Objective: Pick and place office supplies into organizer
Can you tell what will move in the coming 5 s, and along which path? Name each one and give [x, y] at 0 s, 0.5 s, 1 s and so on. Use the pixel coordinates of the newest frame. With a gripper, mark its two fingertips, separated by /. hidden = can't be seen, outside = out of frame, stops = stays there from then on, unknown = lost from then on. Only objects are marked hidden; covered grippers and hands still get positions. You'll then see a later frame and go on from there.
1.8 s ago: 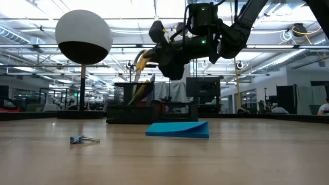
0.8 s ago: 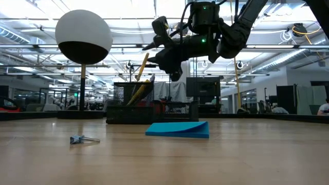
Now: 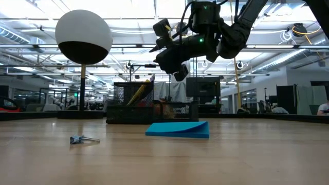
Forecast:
robot's left gripper: outside outside outside outside outside outside [110, 8]/[111, 4] [110, 16]/[112, 13] stops
robot's right gripper: [154, 60]/[151, 52] [156, 58]/[154, 49] [165, 59]/[167, 54] [176, 53]/[178, 55] [178, 64]/[180, 66] [184, 94]/[186, 95] [180, 94]/[181, 96] [180, 110]/[181, 111] [180, 119]/[181, 119] [185, 120]/[185, 120] [187, 116]/[187, 116]

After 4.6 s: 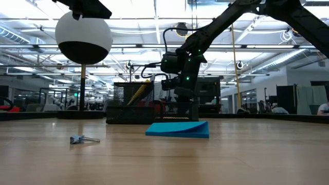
yellow-handled scissors: hidden [169, 102] [169, 89] [167, 71] [160, 60] [156, 52] [153, 53] [148, 59] [142, 73] [137, 81] [133, 80]
robot's right gripper: [185, 120]/[185, 120] [187, 111]/[187, 111] [184, 83]/[184, 83] [178, 62]/[177, 61] [170, 45]/[170, 45] [164, 32]/[164, 32] [159, 27]/[158, 26] [152, 42]/[151, 41] [143, 51]/[142, 51] [138, 61]/[137, 59] [141, 54]/[137, 49]

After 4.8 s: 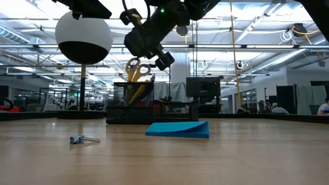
yellow-handled scissors: [134, 80] [133, 81] [133, 81] [133, 81] [132, 80] [130, 78] [140, 81] [147, 84] stops
robot's left gripper: [110, 17]/[112, 14] [110, 17]/[112, 14] [110, 17]/[112, 15] [110, 18]/[112, 15] [110, 17]/[112, 14] [110, 17]/[112, 14] [110, 17]/[112, 15] [110, 17]/[112, 15] [110, 17]/[112, 14] [112, 13]/[113, 10] [109, 8]/[107, 1]
robot's right gripper: [139, 56]/[135, 51] [146, 44]/[143, 38] [149, 42]/[150, 38] [150, 61]/[152, 59] [146, 66]/[147, 66] [141, 59]/[142, 59] [147, 62]/[149, 62] [146, 62]/[146, 61] [145, 50]/[146, 50] [144, 35]/[144, 35] [157, 23]/[156, 23]

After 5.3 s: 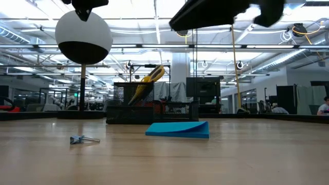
blue sticky note pad: [178, 129] [178, 129] [178, 129] [178, 129] [178, 129] [178, 129] [178, 129] [177, 129] [175, 126] [175, 110] [176, 97]
robot's right gripper: [173, 25]/[171, 24] [197, 42]/[190, 37] [200, 73]/[192, 64] [208, 115]/[198, 102] [214, 121]/[203, 108] [202, 125]/[193, 112] [203, 129]/[196, 118] [195, 127]/[195, 126] [194, 123]/[194, 123] [184, 91]/[184, 91] [181, 55]/[181, 55]

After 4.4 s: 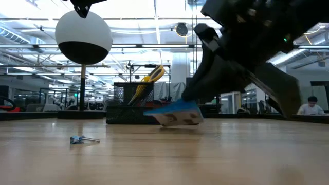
blue sticky note pad: [175, 113] [176, 99] [176, 86] [177, 75] [178, 72] [178, 72] [176, 80] [180, 88] [179, 103] [174, 118] [174, 118]
robot's right gripper: [185, 98]/[185, 98] [181, 57]/[181, 57] [182, 50]/[182, 50] [178, 57]/[178, 57] [178, 63]/[178, 63] [187, 57]/[187, 57] [182, 65]/[182, 65] [184, 71]/[184, 71] [184, 75]/[184, 73] [181, 65]/[181, 62] [179, 46]/[179, 44]

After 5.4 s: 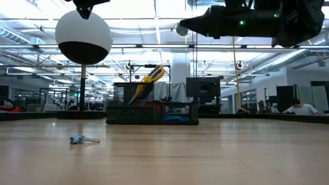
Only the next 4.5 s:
robot's left gripper: outside outside outside outside [105, 18]/[96, 11] [90, 53]/[81, 49] [106, 60]/[102, 55] [75, 82]/[66, 76] [83, 101]/[77, 99] [81, 101]/[75, 97]
robot's right gripper: [180, 24]/[182, 24] [181, 7]/[185, 7] [187, 6]/[192, 6] stops

